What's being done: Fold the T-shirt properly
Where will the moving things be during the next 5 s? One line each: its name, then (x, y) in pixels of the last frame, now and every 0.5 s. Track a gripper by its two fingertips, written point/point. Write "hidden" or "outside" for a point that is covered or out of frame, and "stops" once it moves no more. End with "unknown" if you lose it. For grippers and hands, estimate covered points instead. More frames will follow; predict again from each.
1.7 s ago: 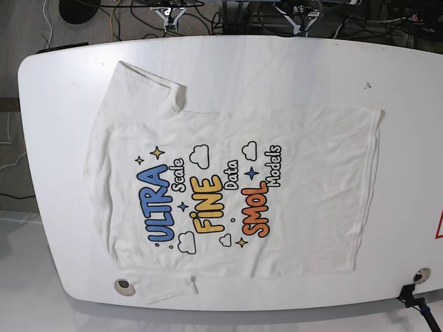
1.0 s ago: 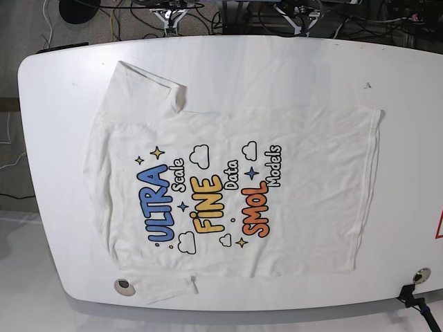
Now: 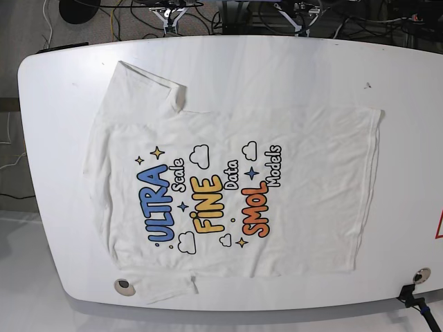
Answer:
robot's left gripper: (295, 18)/(295, 18) (299, 17)/(299, 17) (300, 3)/(300, 3) outside outside outside outside (351, 31)/(350, 31) (340, 64)/(339, 64) (346, 80)/(340, 77) (351, 102)/(344, 100)
robot's right gripper: (177, 6)/(177, 6) (178, 5)/(178, 5) outside outside outside outside outside (118, 17)/(118, 17) (107, 58)/(107, 58) (105, 72)/(105, 72) (76, 99)/(75, 99)

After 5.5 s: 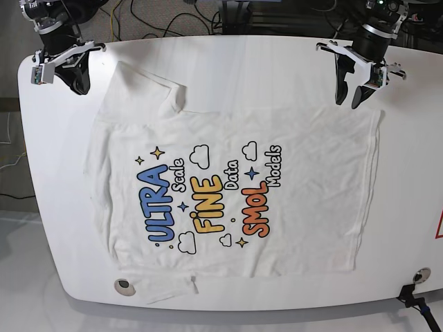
robot's left gripper: (354, 108)/(341, 104) (359, 114)/(346, 110) (380, 120)/(367, 118) (380, 124)/(366, 122) (381, 129)/(368, 127) (381, 129)/(367, 127) (380, 128)/(367, 126) (380, 128)/(366, 126) (379, 127)/(365, 125) (378, 125)/(364, 123) (397, 110)/(387, 113)
robot's right gripper: (85, 94)/(83, 94) (75, 90)/(61, 90) (73, 87)/(58, 87) (69, 79)/(56, 79) (76, 84)/(64, 84) (82, 105)/(69, 105) (90, 108)/(77, 109) (92, 109)/(80, 109) (99, 119)/(88, 118) (113, 119)/(107, 118) (124, 116)/(124, 116)

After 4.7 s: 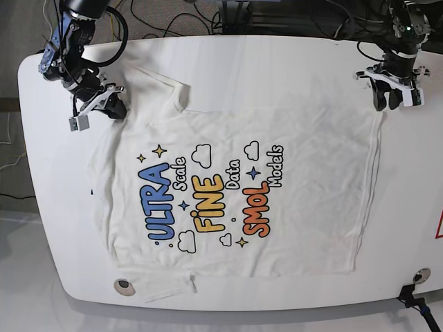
white printed T-shirt: (226, 188) (227, 187) (227, 187) (227, 187) (227, 187) (226, 172) (225, 156) (222, 142) (209, 133) (201, 129) (197, 127)
robot's left gripper: (393, 111)/(381, 113) (390, 111)/(382, 115) (387, 107)/(382, 113) (389, 116)/(383, 121) (388, 119)/(383, 124) (384, 108)/(384, 108) (396, 84)/(396, 84) (392, 70)/(392, 70) (388, 71)/(387, 71) (392, 78)/(387, 79) (393, 78)/(389, 79)
robot's right gripper: (121, 115)/(121, 115) (124, 116)/(123, 115) (124, 115)/(123, 115) (124, 115)/(124, 115) (124, 115)/(124, 115) (114, 110)/(113, 110) (99, 88)/(99, 88) (90, 85)/(90, 85) (65, 68)/(65, 68) (64, 67)/(59, 66) (79, 77)/(77, 77)

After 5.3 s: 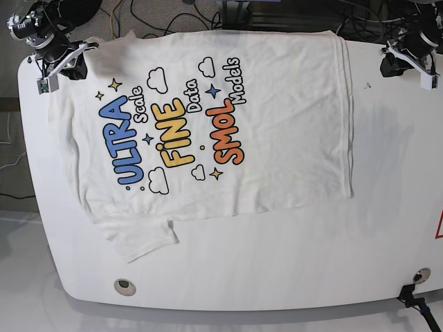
robot's left gripper: (393, 78)/(388, 79) (392, 79)/(386, 80) (394, 95)/(387, 95) (393, 108)/(387, 108) (372, 155)/(354, 153) (362, 158)/(341, 157) (357, 169)/(338, 170) (342, 172)/(323, 173) (336, 170)/(324, 171) stops
robot's right gripper: (83, 78)/(82, 78) (108, 81)/(90, 85) (106, 96)/(88, 99) (105, 101)/(87, 104) (100, 112)/(82, 115) (101, 112)/(83, 115) (101, 112)/(83, 115) (100, 112)/(82, 115) (68, 162)/(51, 162) (70, 178)/(55, 174) (70, 169)/(57, 163)

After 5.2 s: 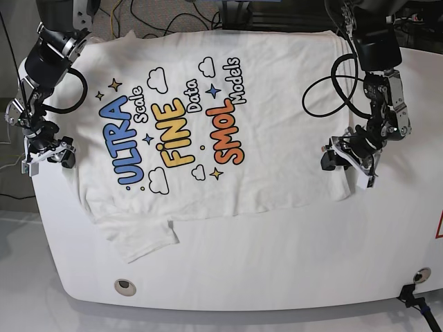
white printed T-shirt: (197, 127) (198, 127) (200, 128) (203, 131) (206, 136) (208, 136) (212, 136) (214, 136) (214, 136) (214, 136) (216, 141)
robot's left gripper: (338, 169)/(327, 169) (338, 168)/(327, 169) (333, 168)/(333, 168) (340, 182)/(339, 182) (345, 191)/(344, 191) (349, 190)/(348, 190) (362, 187)/(353, 188) (387, 192)/(369, 192) (341, 154)/(341, 154) (342, 170)/(342, 170) (343, 180)/(343, 180)
robot's right gripper: (70, 167)/(57, 162) (80, 171)/(67, 165) (84, 169)/(83, 169) (89, 176)/(88, 176) (87, 192)/(86, 192) (89, 198)/(88, 198) (93, 201)/(78, 193) (102, 199)/(84, 194) (104, 191)/(85, 189) (109, 186)/(90, 183) (109, 186)/(90, 183)

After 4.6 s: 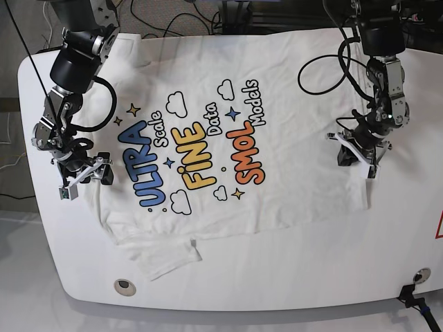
white printed T-shirt: (214, 136) (217, 142) (218, 143) stops
robot's left gripper: (343, 166)/(343, 166) (343, 185)/(343, 185) (345, 190)/(345, 190) (367, 184)/(352, 182) (356, 118)/(341, 112) (374, 85)/(359, 81) (372, 74)/(357, 69) (372, 74)/(358, 69) (373, 78)/(358, 73) (374, 74)/(360, 69) (375, 62)/(357, 56)
robot's right gripper: (109, 186)/(90, 184) (109, 186)/(90, 183) (109, 186)/(90, 183) (93, 187)/(71, 188) (86, 109)/(63, 107) (84, 68)/(62, 67) (93, 63)/(71, 62) (97, 66)/(77, 63) (118, 64)/(98, 63) (109, 60)/(108, 60) (111, 60)/(110, 60)

